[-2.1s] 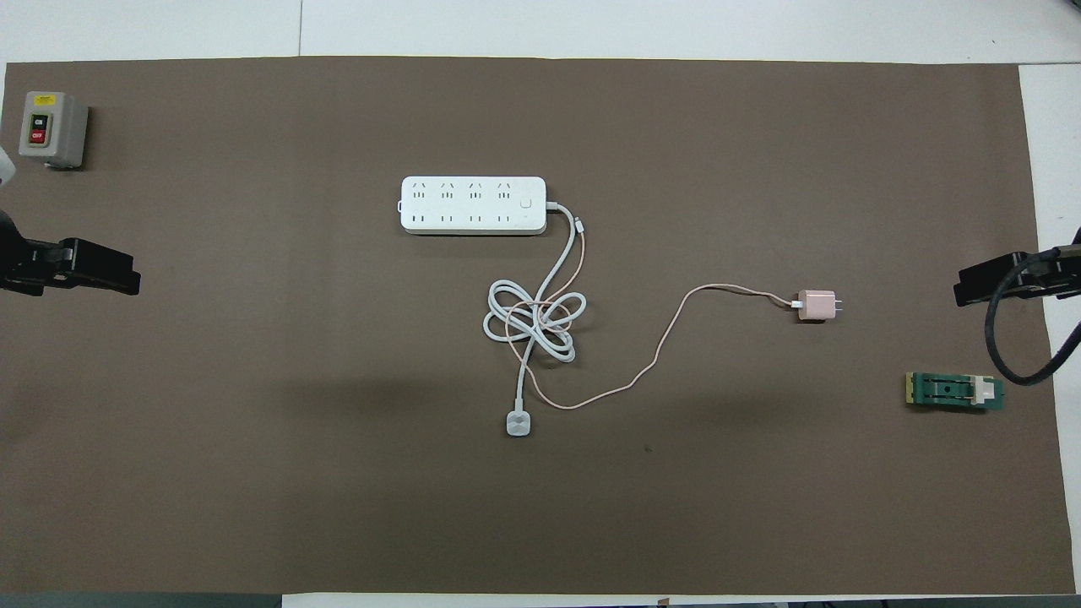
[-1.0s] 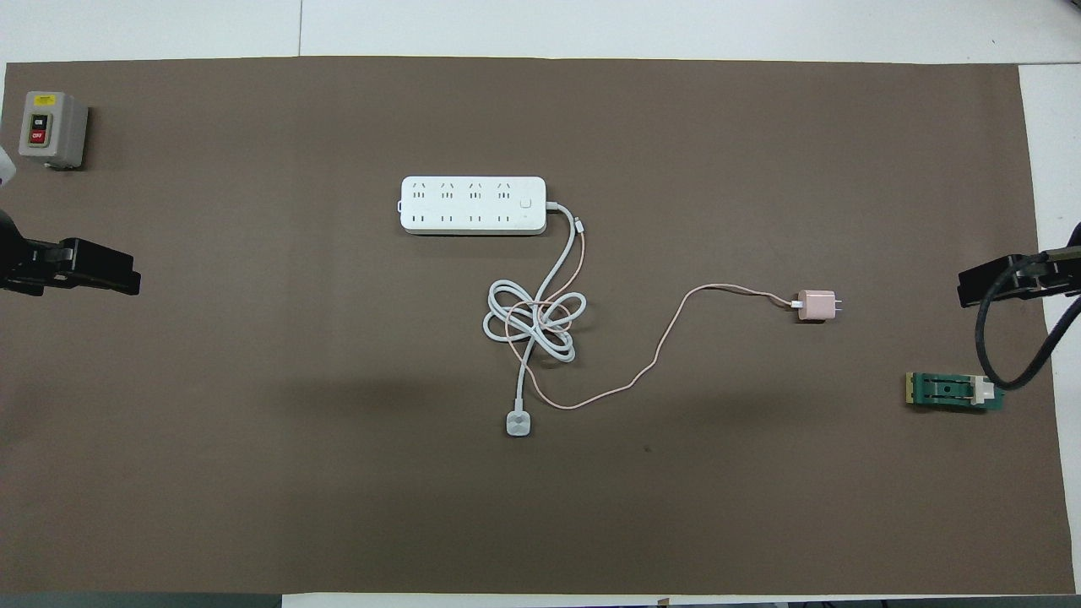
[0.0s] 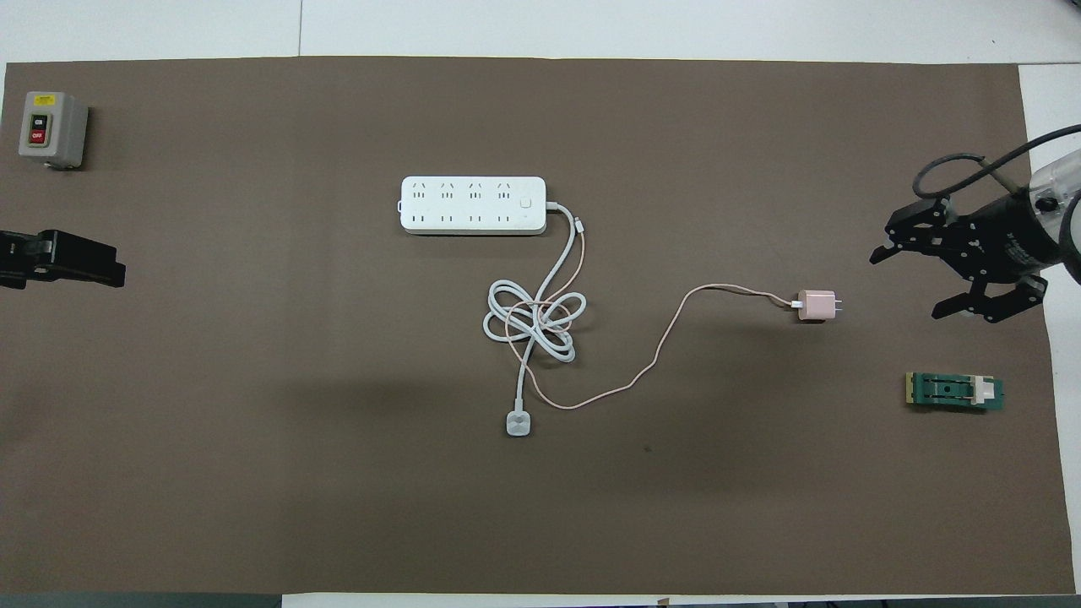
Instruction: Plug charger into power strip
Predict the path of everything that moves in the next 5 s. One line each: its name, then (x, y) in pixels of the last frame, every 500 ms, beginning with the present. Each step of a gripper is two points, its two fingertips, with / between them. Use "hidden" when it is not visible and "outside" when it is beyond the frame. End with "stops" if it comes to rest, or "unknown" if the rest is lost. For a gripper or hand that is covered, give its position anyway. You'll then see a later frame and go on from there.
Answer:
pink charger: (817, 306) (817, 306) (817, 306) (817, 306) (817, 306) (817, 306) (817, 310) (806, 296) (738, 233) (620, 209) (501, 236)
robot's left gripper: (114, 276)/(21, 278) (126, 282)/(39, 285) (191, 270)/(123, 276) (241, 220)/(219, 240) (286, 172)/(296, 201) (323, 189)/(343, 212) (340, 190)/(365, 217) (347, 182)/(372, 211) (351, 172)/(372, 203) (362, 167)/(383, 199) (412, 158)/(430, 191)
robot's right gripper: (931, 307)/(873, 257) (873, 302)/(845, 239) (837, 296)/(824, 235) (829, 327)/(815, 268) (828, 335)/(814, 277) (823, 340)/(810, 283) (813, 326)/(806, 296) (804, 313)/(797, 283) (733, 253)/(727, 220) (612, 226)/(606, 187) (494, 261)/(487, 222)

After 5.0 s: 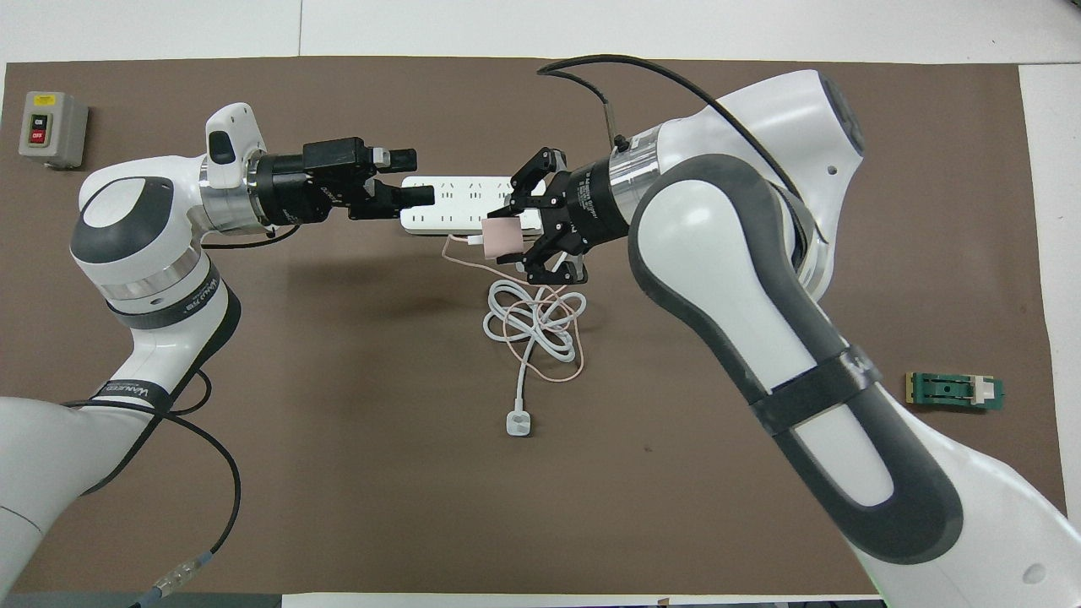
pink charger: (503, 236) (471, 231) (465, 214) (469, 211) (473, 211) (471, 213) (470, 213) (470, 213) (469, 213) (463, 207) (428, 188)
robot's left gripper: (413, 159)/(430, 192) (409, 157)/(427, 190) (409, 157)/(426, 189) (417, 179)/(433, 205) (433, 190)/(442, 213) (457, 194)/(459, 215) (458, 192)/(459, 211) (466, 197)/(466, 203) (466, 198)/(466, 203) (463, 193)/(462, 198) (433, 170)/(430, 173)
robot's right gripper: (500, 260)/(492, 221) (469, 253)/(465, 214) (461, 238)/(458, 200) (469, 235)/(466, 197) (470, 235)/(467, 197) (469, 236)/(465, 198) (467, 237)/(463, 198) (467, 236)/(463, 198) (465, 251)/(458, 191) (484, 244)/(477, 170) (570, 195)/(567, 118)

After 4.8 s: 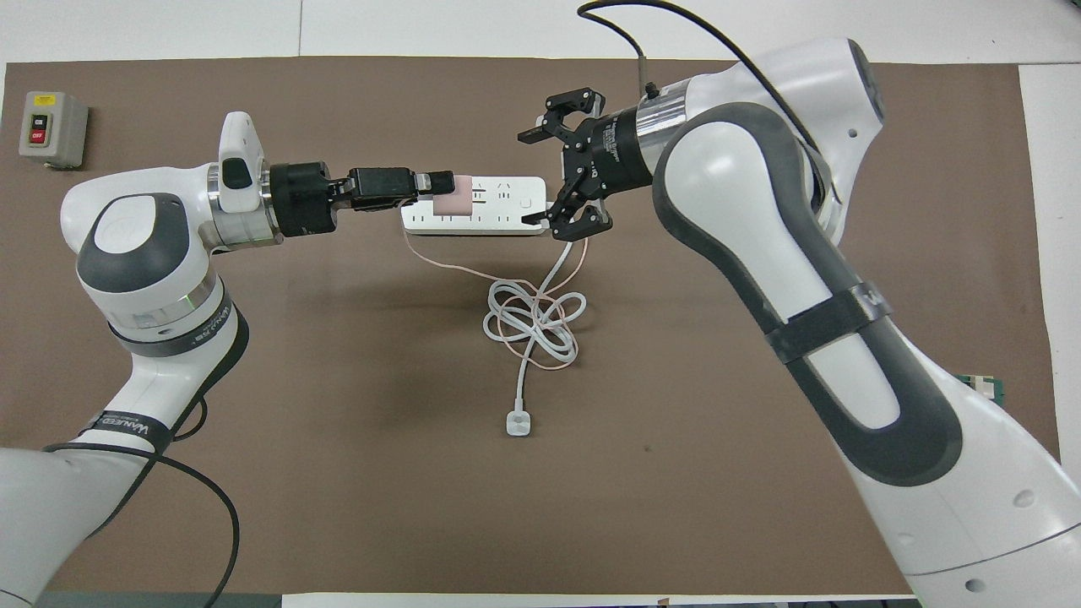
pink charger: (453, 196) (381, 174) (307, 208) (265, 238) (231, 240) (216, 247) (211, 217) (262, 186) (322, 166) (384, 174) (411, 189)
robot's left gripper: (450, 178)/(448, 182) (384, 146)/(377, 150) (314, 193)/(300, 196) (273, 223)/(255, 226) (245, 222)/(224, 225) (229, 232)/(206, 234) (221, 199)/(197, 206) (266, 167)/(249, 183) (314, 155)/(309, 177) (367, 165)/(369, 185) (399, 182)/(401, 201)
robot's right gripper: (528, 216)/(525, 141) (643, 178)/(634, 96) (805, 208)/(753, 148) (933, 196)/(854, 179) (1026, 239)/(932, 237) (1047, 293)/(949, 292) (1052, 296)/(954, 295) (1058, 297)/(959, 294) (1060, 293)/(961, 291) (1068, 286)/(967, 283) (1068, 286)/(967, 283)

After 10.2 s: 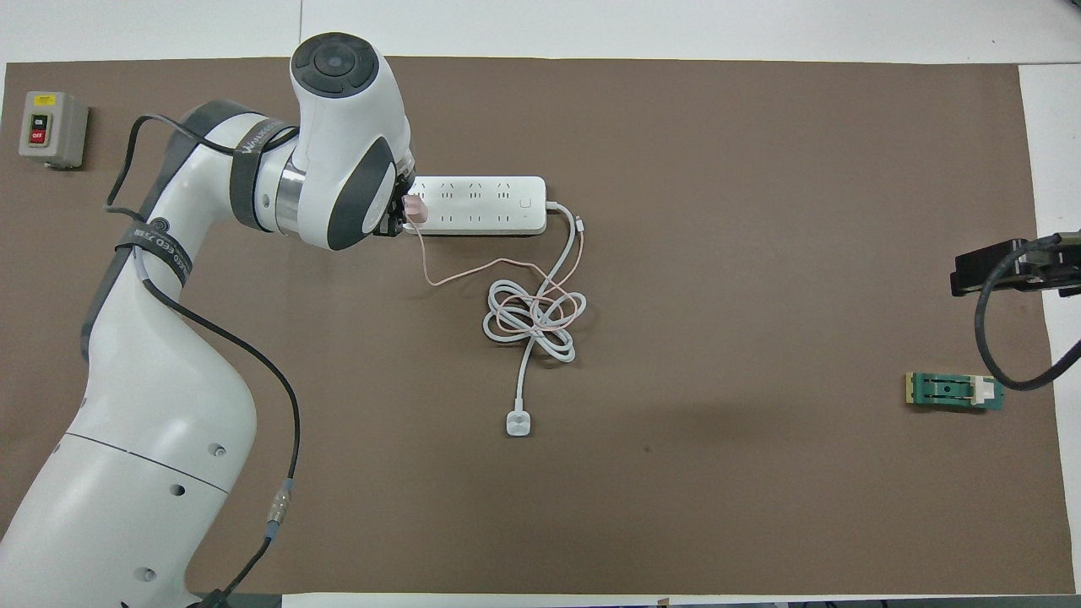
robot's left gripper: (401, 199)/(399, 217) (398, 195)/(397, 213) (398, 193)/(396, 211) (400, 196)/(398, 214) (403, 197)/(401, 215) (402, 197)/(400, 215) (402, 198)/(400, 215) (405, 204)/(403, 221) (405, 203)/(403, 221) (379, 165)/(369, 218) (329, 146)/(295, 210)

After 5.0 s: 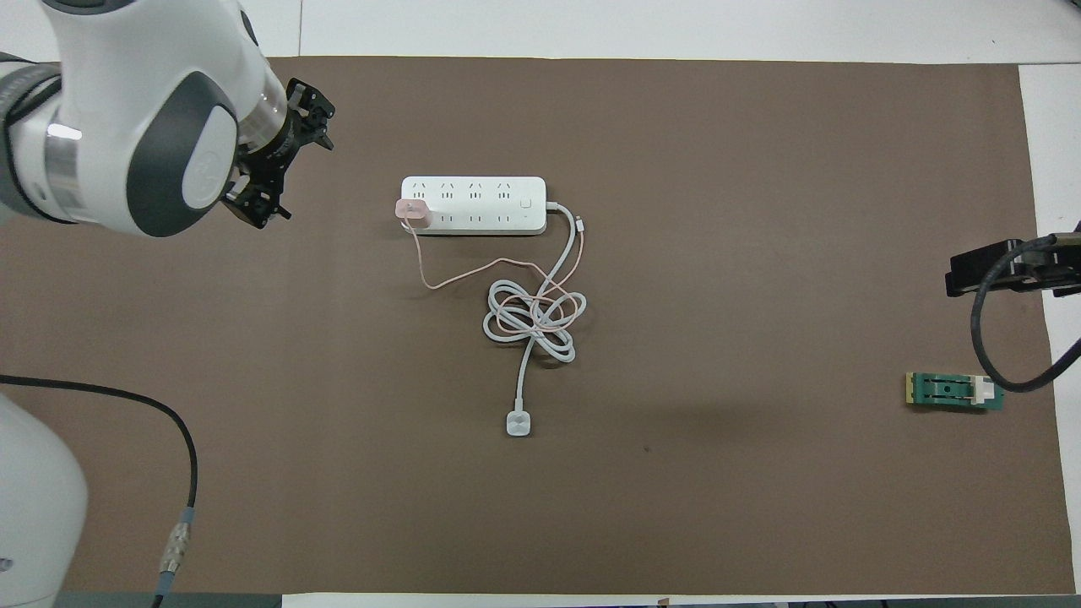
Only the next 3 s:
robot's left gripper: (323, 146)/(287, 210) (141, 173)/(64, 226) (73, 295)/outside (32, 338)/outside (44, 321)/outside (83, 290)/outside (95, 283)/(6, 299)

